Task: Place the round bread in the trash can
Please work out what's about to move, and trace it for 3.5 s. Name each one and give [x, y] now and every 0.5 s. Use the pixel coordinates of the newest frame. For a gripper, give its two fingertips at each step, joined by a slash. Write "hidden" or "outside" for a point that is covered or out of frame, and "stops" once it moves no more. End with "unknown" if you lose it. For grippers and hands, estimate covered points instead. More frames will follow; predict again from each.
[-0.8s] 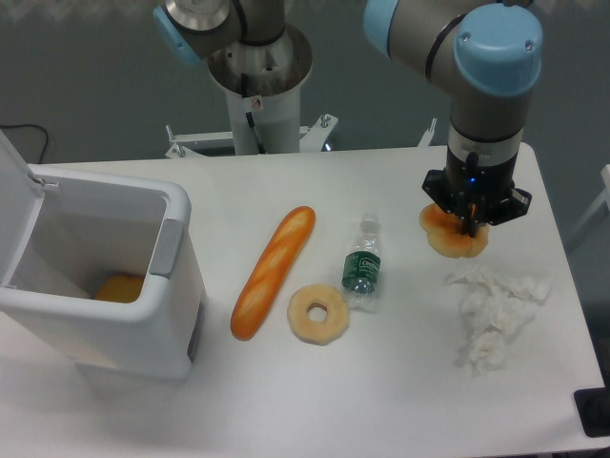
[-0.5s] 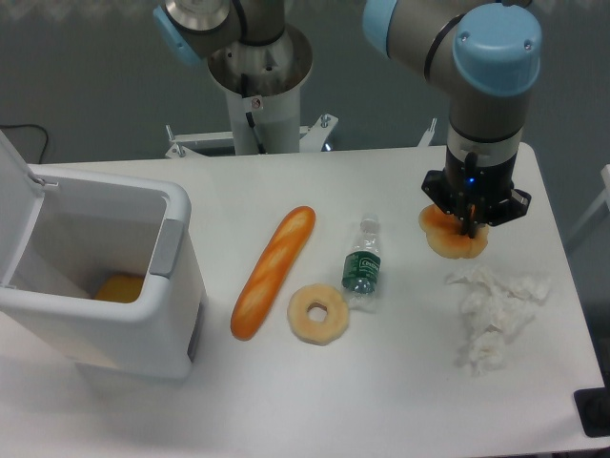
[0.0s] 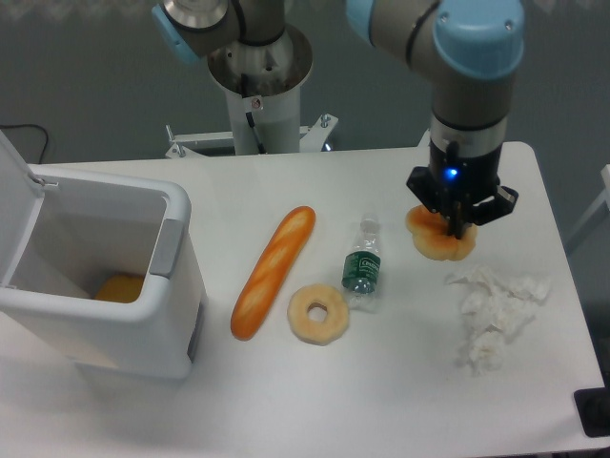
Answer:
round bread roll: [440, 234] [367, 214] [251, 223] [152, 234] [93, 238] hidden hidden hidden
gripper: [456, 235]/[456, 235] [392, 210]/[392, 210] [266, 220]/[266, 220] [159, 232]/[159, 232] [107, 239]/[101, 235] [114, 243]/[55, 208] [401, 234]/[331, 216] [489, 216]/[430, 195]

